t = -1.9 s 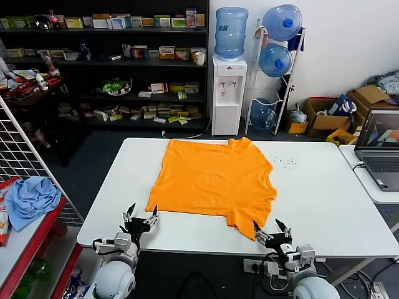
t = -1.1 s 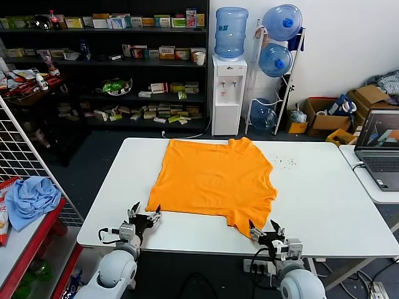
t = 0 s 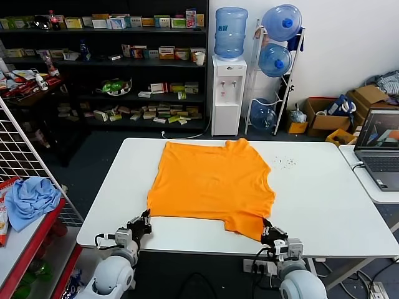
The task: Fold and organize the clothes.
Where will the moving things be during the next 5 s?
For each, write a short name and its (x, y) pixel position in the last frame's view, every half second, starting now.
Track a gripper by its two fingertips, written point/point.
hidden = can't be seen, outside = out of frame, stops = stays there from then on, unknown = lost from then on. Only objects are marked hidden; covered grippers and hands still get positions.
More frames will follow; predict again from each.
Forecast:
orange T-shirt: (214, 185) (217, 193) (217, 190) (216, 182) (216, 182) (216, 182) (216, 184) (216, 186) (215, 197) (214, 204) (214, 205)
robot's left gripper: (148, 210)/(149, 210) (145, 213)/(146, 214) (149, 205)/(151, 206) (152, 193)/(153, 193) (150, 189)/(157, 191) (141, 199)/(161, 202) (147, 201)/(158, 203) (151, 206)/(152, 206) (145, 214)/(146, 214) (137, 227)/(145, 229) (133, 206)/(154, 211)
robot's right gripper: (267, 220)/(266, 220) (276, 232)/(274, 232) (276, 212)/(274, 212) (275, 192)/(273, 193) (278, 189)/(269, 191) (289, 202)/(268, 205) (283, 210)/(274, 211) (283, 216)/(281, 217) (288, 228)/(286, 229) (293, 232)/(284, 233) (297, 201)/(275, 203)

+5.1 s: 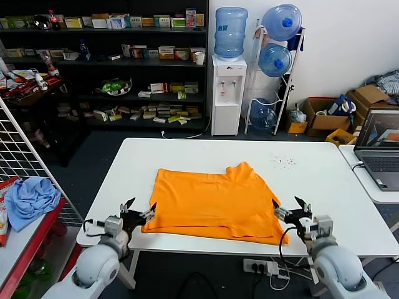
orange T-shirt: (214, 205) (214, 205) (214, 205) (214, 206) (213, 210) (212, 214) (211, 217) (211, 218) (211, 218) (196, 217) (174, 214)
robot's left gripper: (135, 199)/(157, 204) (145, 175)/(165, 179) (149, 164)/(168, 167) (153, 169)/(166, 171) (156, 169)/(158, 170) (152, 174)/(153, 174) (151, 203)/(152, 204) (144, 210)/(156, 213) (144, 214)/(156, 215) (144, 213)/(146, 213) (102, 202)/(104, 202)
robot's right gripper: (295, 195)/(272, 197) (279, 174)/(259, 175) (265, 173)/(249, 173) (255, 174)/(249, 175) (255, 171)/(253, 171) (265, 182)/(263, 182) (271, 213)/(269, 213) (277, 220)/(262, 224) (282, 223)/(258, 229) (281, 223)/(257, 228) (282, 216)/(258, 220)

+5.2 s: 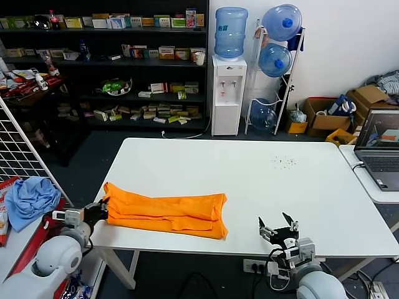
orange T-shirt: (165, 213) (177, 214) (189, 215) (191, 215) (191, 216) (191, 216) (191, 216) (191, 216) (166, 212) (111, 202) (71, 194)
robot's left gripper: (106, 198)/(108, 198) (156, 202)/(158, 202) (196, 206)/(197, 206) (203, 200)/(216, 201) (163, 207)/(184, 210) (147, 210)/(167, 212) (153, 211)/(170, 212) (161, 211)/(168, 212) (144, 208)/(146, 208) (86, 193)/(88, 193) (44, 174)/(46, 175)
robot's right gripper: (285, 214)/(261, 218) (293, 215)/(268, 217) (293, 214)/(268, 216) (289, 212)/(264, 215) (286, 213)/(261, 216) (287, 215)/(263, 218) (288, 214)/(264, 217) (287, 213)/(263, 216) (283, 211)/(259, 214) (273, 208)/(249, 212) (266, 207)/(243, 212)

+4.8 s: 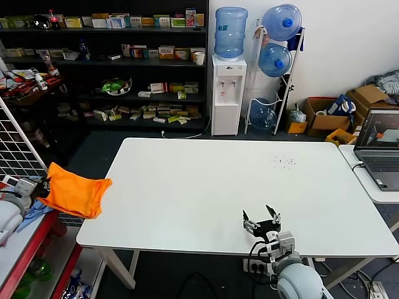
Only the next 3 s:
orange T-shirt: (74, 193) (67, 195) (93, 194) (125, 195) (175, 196) (194, 197) (194, 197)
robot's left gripper: (53, 179)/(54, 180) (60, 176)/(62, 177) (102, 180)/(104, 181) (146, 188)/(148, 189) (201, 190)/(203, 190) (219, 185)/(230, 184) (161, 189)/(183, 193)
robot's right gripper: (268, 207)/(245, 211) (267, 210)/(243, 215) (272, 212)/(248, 216) (282, 211)/(258, 215) (298, 214)/(273, 218) (304, 212)/(279, 216) (300, 202)/(275, 206)

